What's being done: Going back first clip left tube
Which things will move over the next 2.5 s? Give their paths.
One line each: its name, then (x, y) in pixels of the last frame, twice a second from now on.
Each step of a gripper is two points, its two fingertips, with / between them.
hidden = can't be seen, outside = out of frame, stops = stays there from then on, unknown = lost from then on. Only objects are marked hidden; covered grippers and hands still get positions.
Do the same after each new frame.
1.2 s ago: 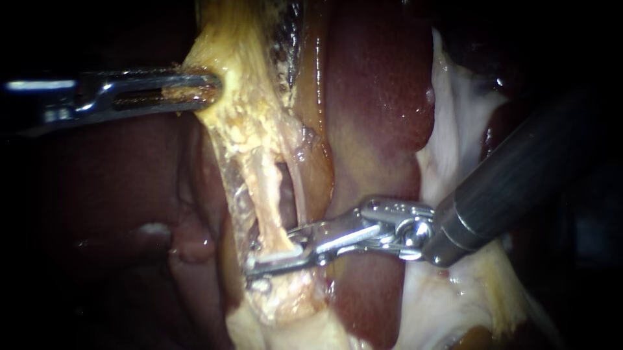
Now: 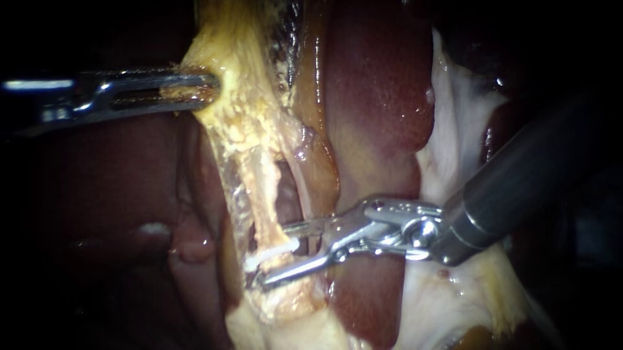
yellowish gallbladder neck with tubes: (257, 131) (257, 131) (258, 131) (258, 131) (268, 134) (275, 136)
left gripper: (220, 84)/(216, 92) (221, 84)/(217, 93) (222, 85)/(218, 94) (223, 86)/(219, 94) (244, 91)/(240, 100) (261, 95)/(257, 104)
right gripper: (251, 240)/(254, 284) (288, 217)/(294, 269) (326, 194)/(335, 253) (363, 171)/(375, 238) (362, 168)/(374, 237) (361, 165)/(373, 235)

